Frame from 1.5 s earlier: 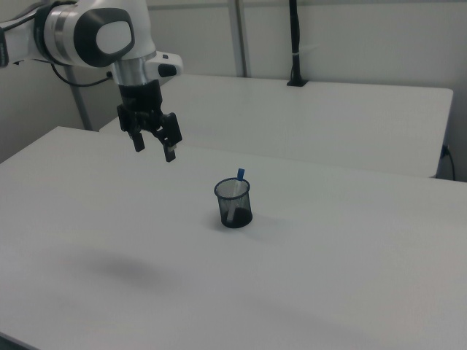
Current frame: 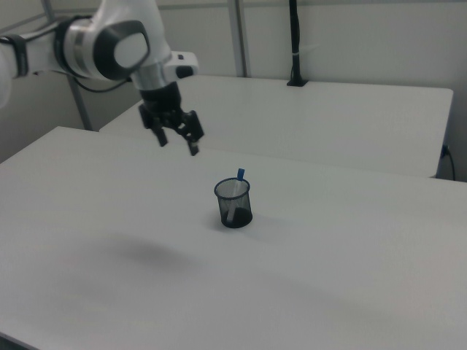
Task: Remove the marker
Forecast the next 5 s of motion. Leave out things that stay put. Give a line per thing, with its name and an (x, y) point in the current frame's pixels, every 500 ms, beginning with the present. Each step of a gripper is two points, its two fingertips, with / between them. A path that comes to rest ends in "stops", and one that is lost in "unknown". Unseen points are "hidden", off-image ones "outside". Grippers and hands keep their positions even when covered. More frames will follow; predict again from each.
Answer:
gripper: (194, 153)/(166, 145) (235, 159)/(208, 151) (250, 168)/(224, 160) (254, 173)/(231, 166) (251, 176)/(231, 170) (248, 174)/(237, 170) (247, 172)/(239, 169) (249, 161)/(243, 158) (253, 144)/(243, 140) (255, 162)/(238, 157) (251, 177)/(240, 175)

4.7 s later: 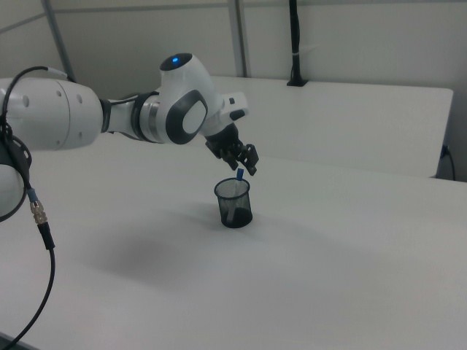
blue and white marker: (235, 196) (237, 198) (237, 174) (236, 146) (207, 160) (162, 198) (141, 227) (132, 249) (134, 250) stops
gripper: (254, 172)/(237, 168) (249, 177)/(243, 176) (248, 173)/(244, 172) (247, 128)/(242, 127) (224, 121)/(219, 120) (172, 169)/(167, 168) (154, 214)/(150, 213) (149, 232)/(145, 231) (155, 235)/(139, 231) (165, 201)/(139, 194) (163, 169)/(135, 160)

